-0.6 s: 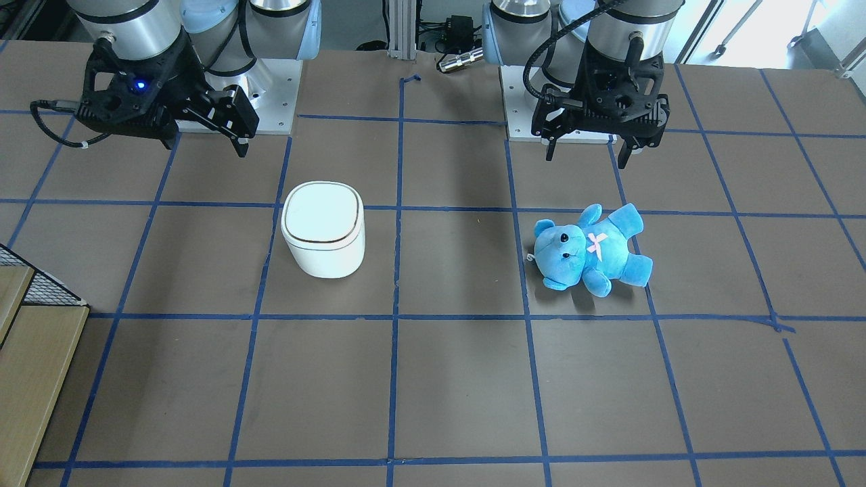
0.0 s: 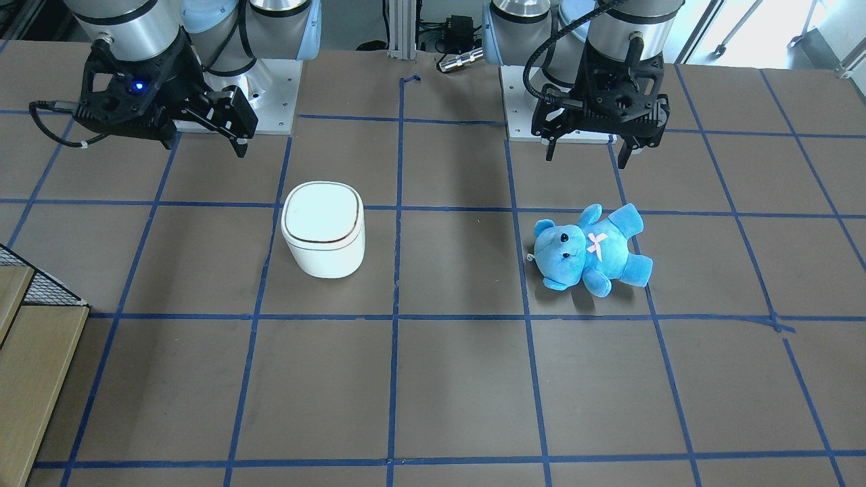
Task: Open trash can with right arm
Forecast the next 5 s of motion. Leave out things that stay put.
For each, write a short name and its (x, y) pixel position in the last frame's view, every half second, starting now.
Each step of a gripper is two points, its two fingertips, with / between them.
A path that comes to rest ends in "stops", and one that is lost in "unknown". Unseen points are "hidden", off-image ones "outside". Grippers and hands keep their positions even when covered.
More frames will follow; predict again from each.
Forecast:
robot's right gripper: (240, 152)/(174, 143) (241, 151)/(175, 142) (241, 146)/(176, 137) (241, 146)/(176, 137) (241, 147)/(176, 138) (241, 147)/(176, 138) (243, 147)/(178, 138) (245, 148)/(181, 139) (254, 154)/(199, 145) (262, 168)/(250, 166) (283, 185)/(283, 185)

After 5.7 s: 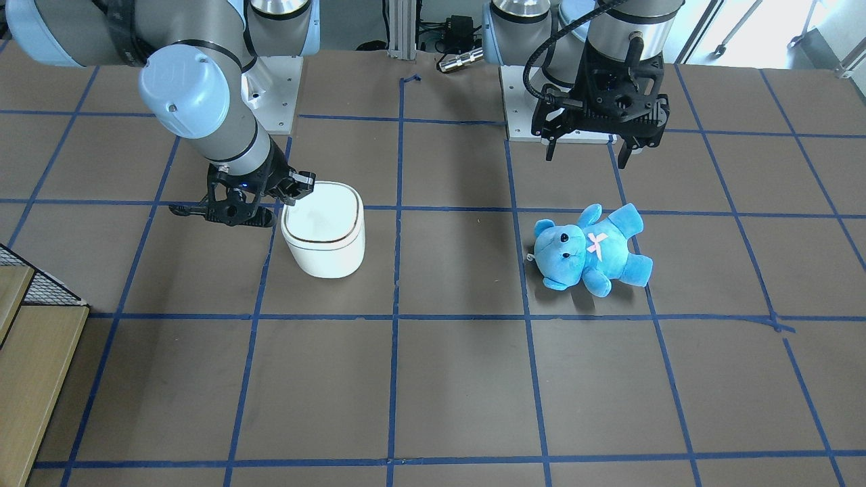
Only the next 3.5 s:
white trash can lid: (322, 211) (322, 211) (322, 211) (322, 211) (326, 206) (331, 201) stops
robot's right gripper: (290, 199)/(289, 199) (292, 201)/(292, 201) (294, 202)/(293, 202) (294, 204)/(294, 204) (286, 205)/(285, 205) (279, 197)/(235, 193) (267, 176)/(204, 168) (263, 160)/(199, 151)

